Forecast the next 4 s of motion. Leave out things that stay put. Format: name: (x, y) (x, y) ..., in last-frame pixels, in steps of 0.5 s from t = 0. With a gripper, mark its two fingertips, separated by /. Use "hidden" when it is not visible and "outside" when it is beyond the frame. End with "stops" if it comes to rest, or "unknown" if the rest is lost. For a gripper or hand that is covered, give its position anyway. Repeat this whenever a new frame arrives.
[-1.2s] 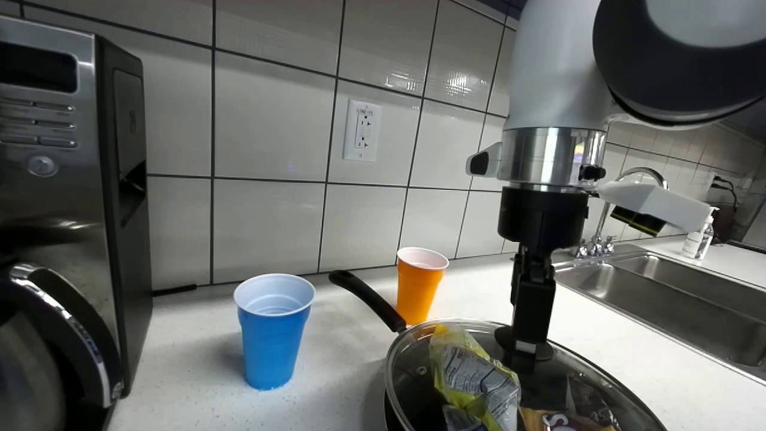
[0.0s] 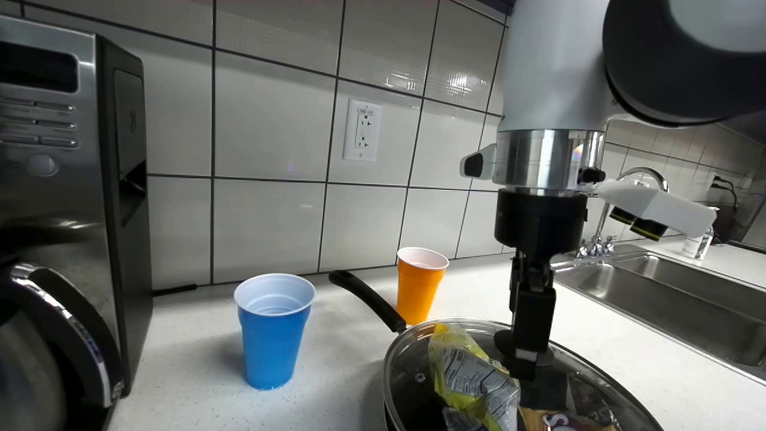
gripper: (519, 343)/(521, 376) (519, 343)/(518, 377) (521, 349)/(521, 385) (529, 360)/(529, 397) (529, 347)/(525, 392) (527, 298)/(516, 336) (550, 282)/(532, 307) (601, 278)/(580, 296) (654, 289)/(633, 305)

